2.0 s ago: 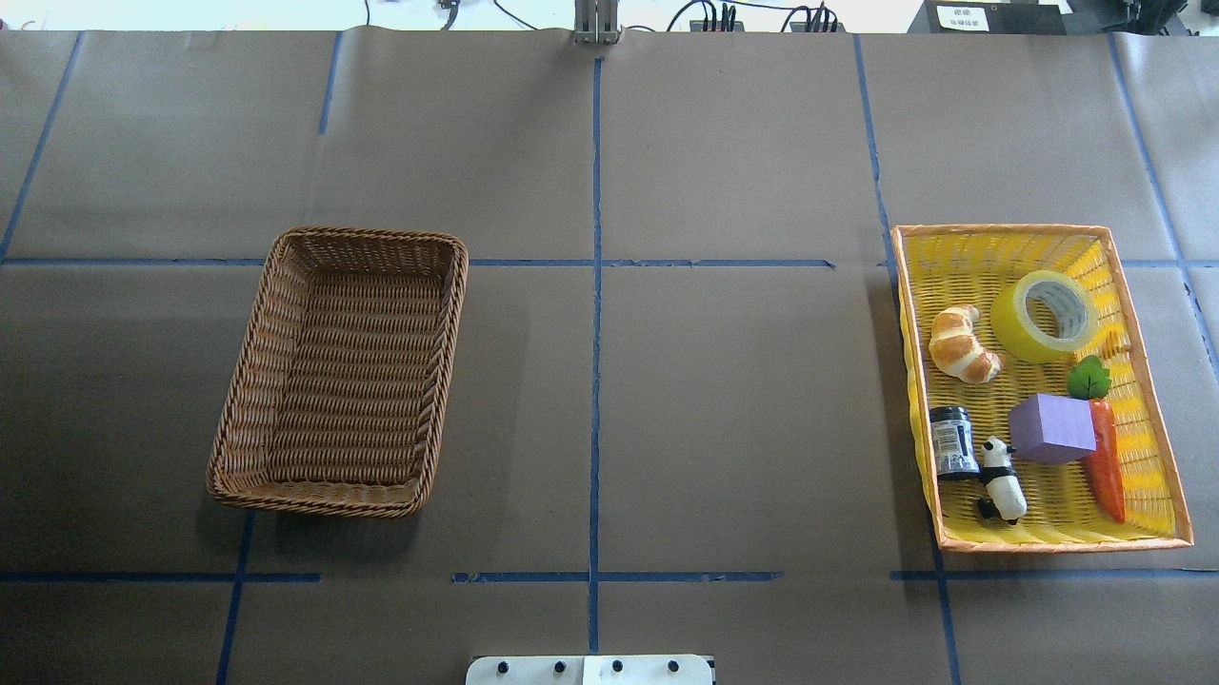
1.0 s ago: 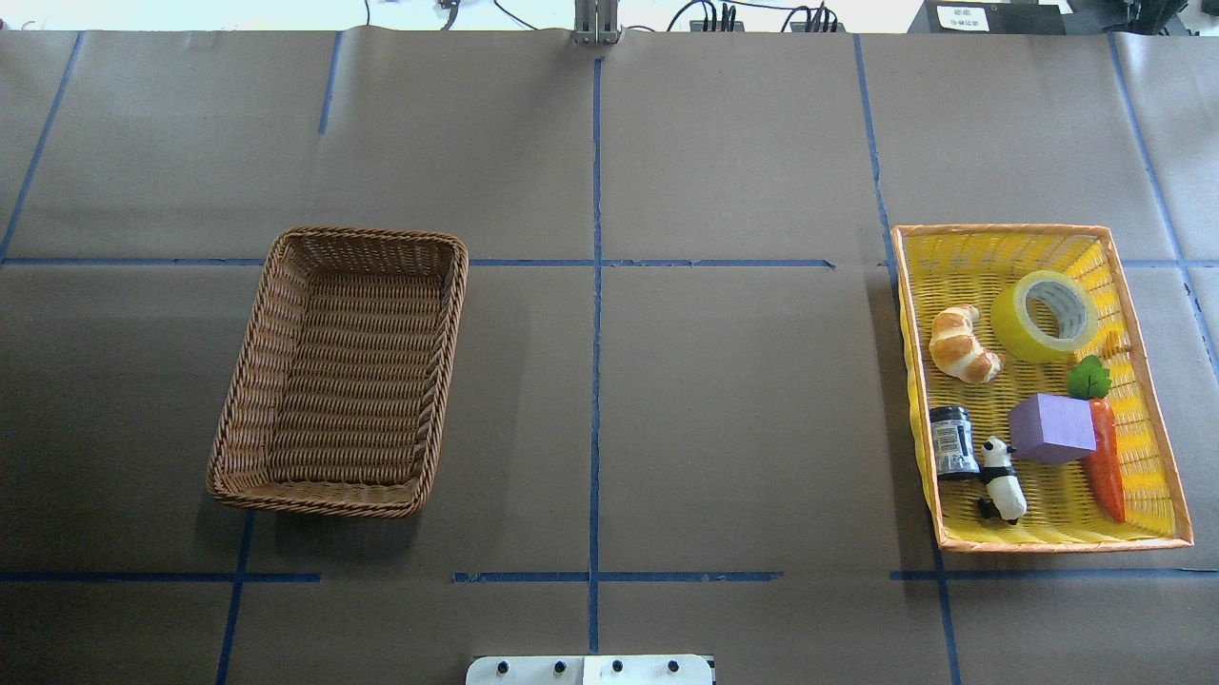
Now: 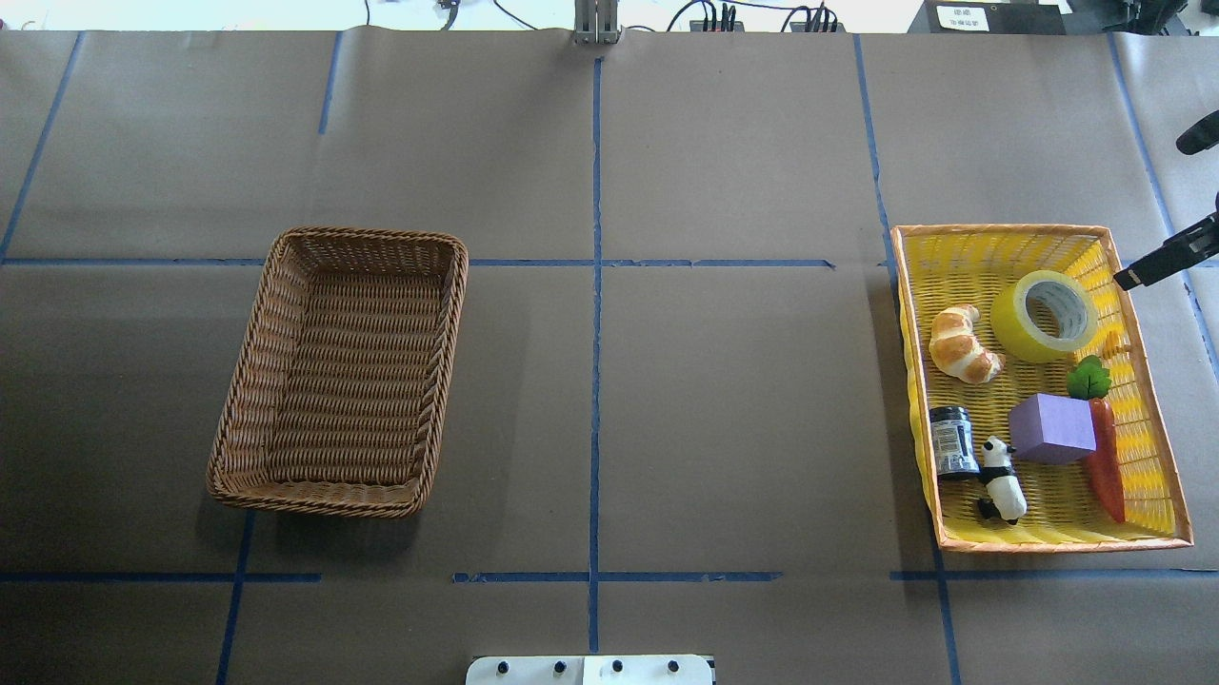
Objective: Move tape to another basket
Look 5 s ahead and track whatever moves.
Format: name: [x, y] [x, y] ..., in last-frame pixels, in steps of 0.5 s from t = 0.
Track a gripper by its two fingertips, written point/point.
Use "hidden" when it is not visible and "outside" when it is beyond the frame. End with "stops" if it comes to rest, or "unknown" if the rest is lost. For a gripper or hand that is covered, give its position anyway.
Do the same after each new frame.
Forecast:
yellow tape roll: [1044, 316] [1044, 316] [1044, 316] [1044, 316] [1044, 316] [1037, 316] [1039, 310] [1041, 282] [1042, 249] [996, 230] [948, 226]
robot's right gripper: [1121, 281]/[1174, 250] [1065, 283]/[1114, 252] [1047, 295]/[1094, 262] [1051, 307]/[1096, 274] [1047, 311]/[1085, 283] [1050, 303]/[1065, 292] [1054, 297]/[1064, 290] [1077, 276]/[1087, 270] [1068, 246]/[1079, 243] [1023, 226]/[1035, 225] [964, 231]/[974, 232]

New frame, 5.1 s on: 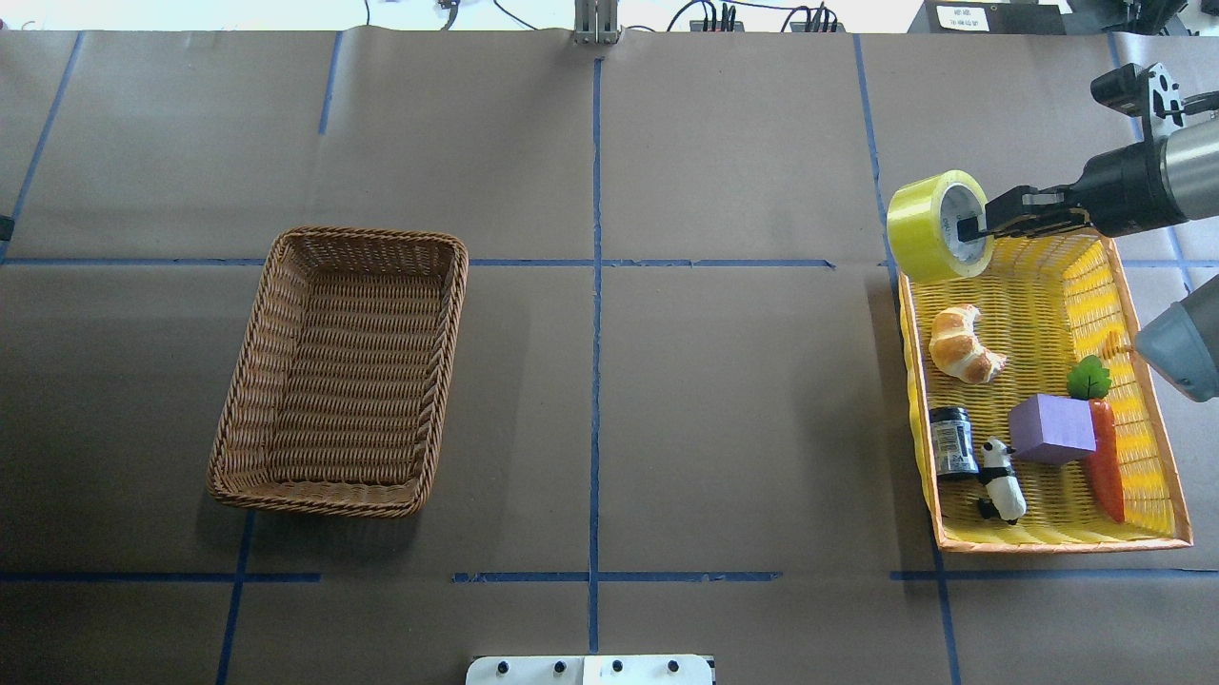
yellow tape roll: [941, 226] [900, 245] [866, 280] [831, 317] [789, 354] [748, 391] [708, 404] [668, 416] [640, 424] [633, 428] [619, 430]
robot's left gripper: outside/[17, 229] [102, 226]/[141, 207] [261, 244]/[292, 202] [381, 278]/[407, 219] [467, 329]/[477, 270] [537, 370]/[543, 301] [567, 394]/[580, 327] [581, 397]/[597, 331] [596, 405]/[612, 338] [615, 421]/[631, 354] [622, 429]/[640, 361]
robot's right gripper: [956, 233]/[966, 235] [909, 254]/[916, 257] [871, 277]/[875, 281] [825, 331]/[825, 333] [765, 387]/[763, 389] [729, 397]/[726, 399] [694, 408]/[692, 411] [656, 426]/[655, 429] [633, 429]/[633, 432] [625, 433]/[625, 436] [616, 436]/[616, 438]

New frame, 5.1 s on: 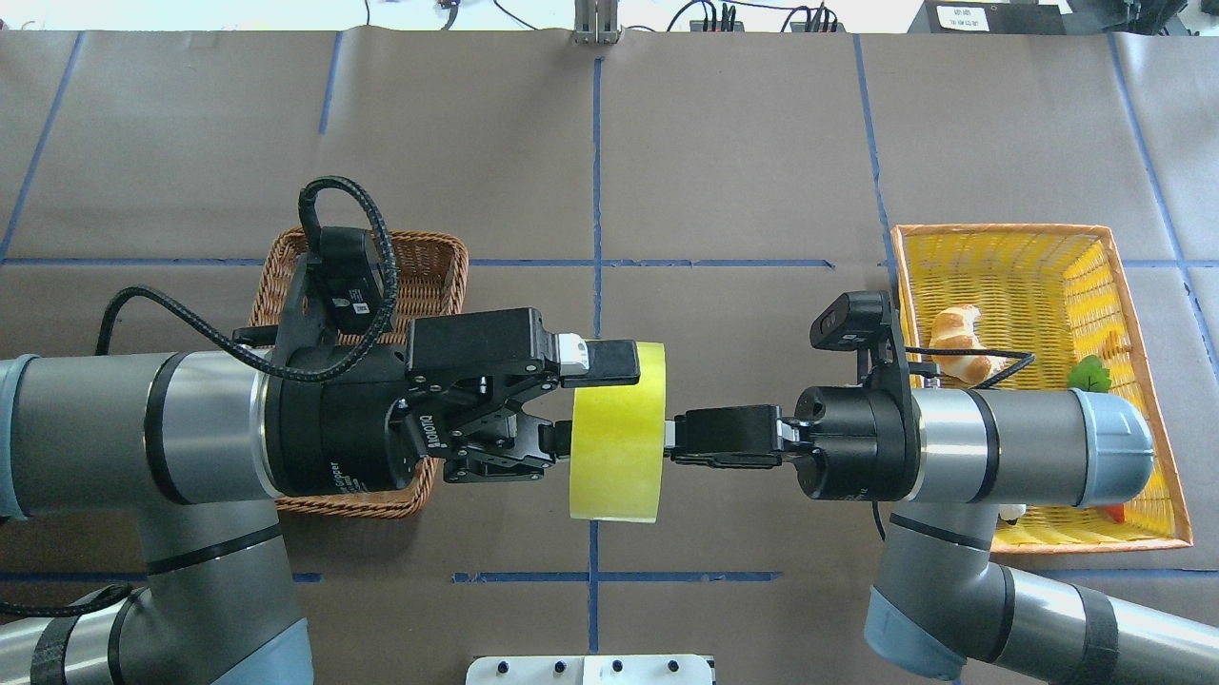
yellow tape roll: [617, 430] [609, 432] [609, 435] [611, 441] [603, 437] [568, 392] [514, 354] [447, 340] [385, 338] [336, 352] [354, 375]
robot's left gripper: [624, 431]/[641, 363] [637, 439]/[653, 372] [661, 420]/[668, 396] [663, 416]/[667, 401] [658, 413]/[662, 398] [620, 354]/[623, 338] [556, 319]/[560, 304] [496, 313]/[508, 304] [426, 329]/[441, 325] [382, 350]/[397, 349] [369, 366]/[397, 367]
robot's right gripper: [613, 435]/[614, 438] [605, 435]/[605, 439] [601, 441]/[602, 444] [601, 429]/[601, 437] [627, 423]/[624, 439] [685, 418]/[680, 435] [727, 309]/[760, 341] [780, 243]/[842, 274] [860, 274]/[936, 274] [968, 283]/[1042, 262] [1004, 287]/[1078, 262]

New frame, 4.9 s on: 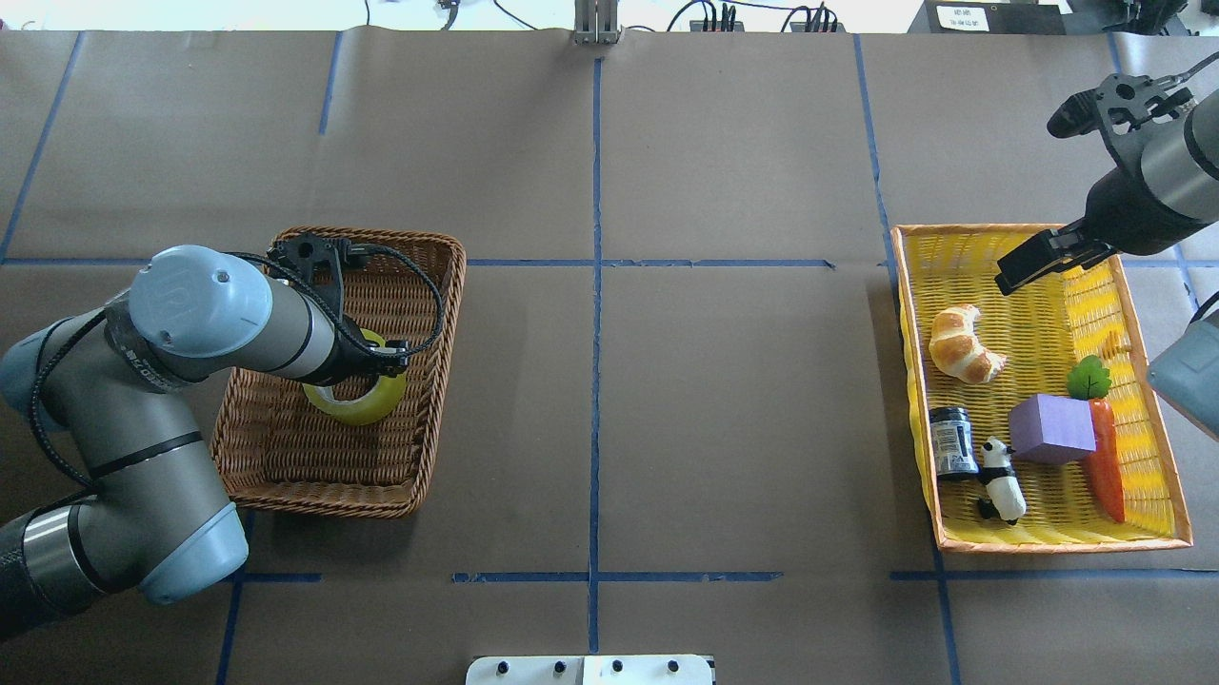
robot's left gripper: [373, 367]/[395, 367] [305, 328]/[371, 342] [93, 247]/[158, 280] outside outside outside outside outside stops
robot's right gripper: [1002, 287]/[1076, 262] [1049, 288]/[1120, 262] [1207, 298]/outside outside outside outside outside stops

